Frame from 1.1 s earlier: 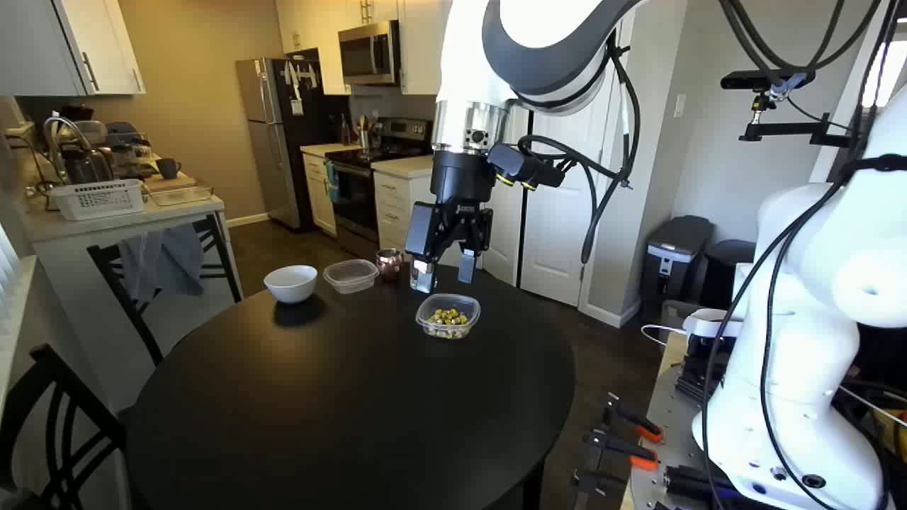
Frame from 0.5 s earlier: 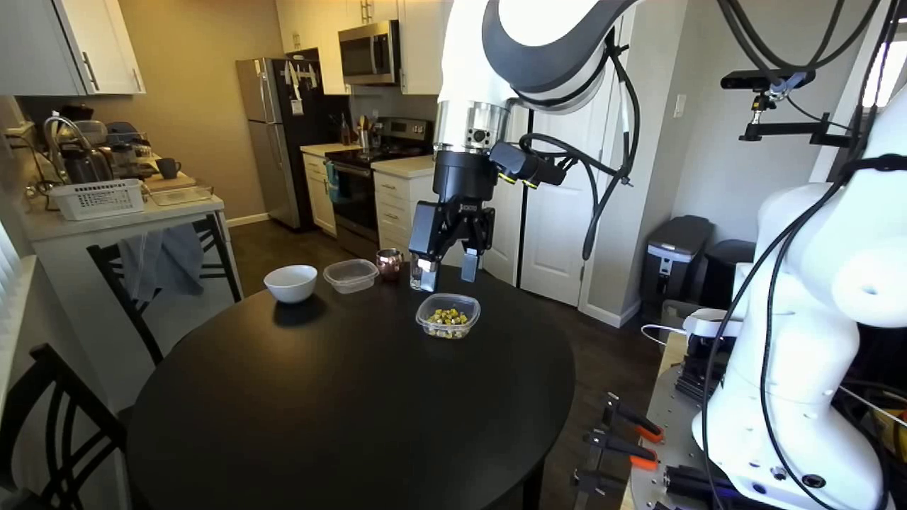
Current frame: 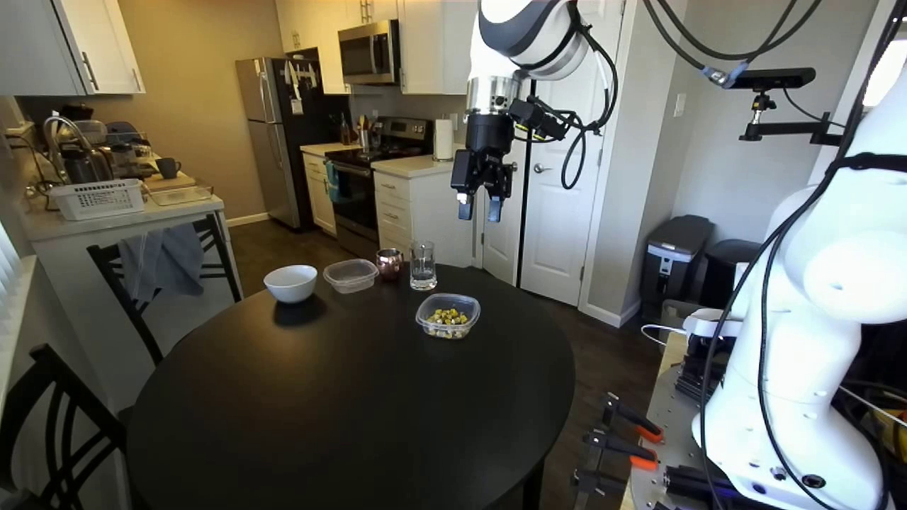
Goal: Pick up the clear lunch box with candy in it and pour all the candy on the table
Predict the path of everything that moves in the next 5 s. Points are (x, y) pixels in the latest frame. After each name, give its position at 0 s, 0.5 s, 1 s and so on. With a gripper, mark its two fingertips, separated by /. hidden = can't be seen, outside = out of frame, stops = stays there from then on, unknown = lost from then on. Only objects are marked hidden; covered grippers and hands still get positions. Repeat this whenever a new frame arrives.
gripper: (493, 223)/(466, 222) (471, 231)/(441, 231) (462, 235)/(432, 236) (434, 242)/(406, 247) (428, 269)/(407, 284) (428, 289)/(409, 307) (428, 306)/(411, 325) (428, 310)/(409, 330) (438, 310)/(418, 330) (439, 322)/(427, 335) (426, 323)/(423, 326)

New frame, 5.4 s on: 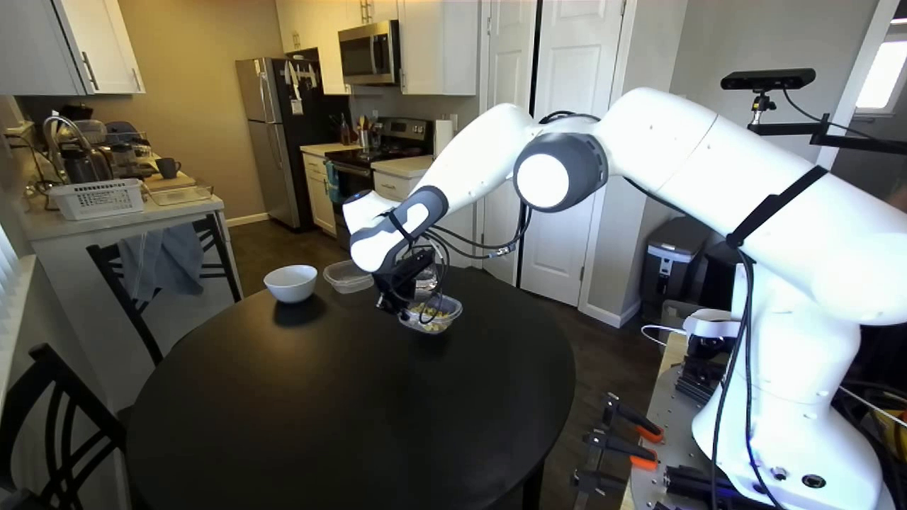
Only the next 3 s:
clear plastic lunch box: (431, 313) (429, 318) (427, 323) (425, 328) (422, 341) (410, 348) (395, 341)
gold-wrapped candies: (431, 317) (429, 327) (428, 336) (427, 345) (425, 368) (417, 393) (408, 404)
gripper: (407, 317)/(406, 319) (363, 323)/(361, 324) (376, 320)/(374, 320) (410, 321)/(409, 321) (407, 323)/(406, 322) (386, 335)/(385, 334) (361, 317)/(359, 315)

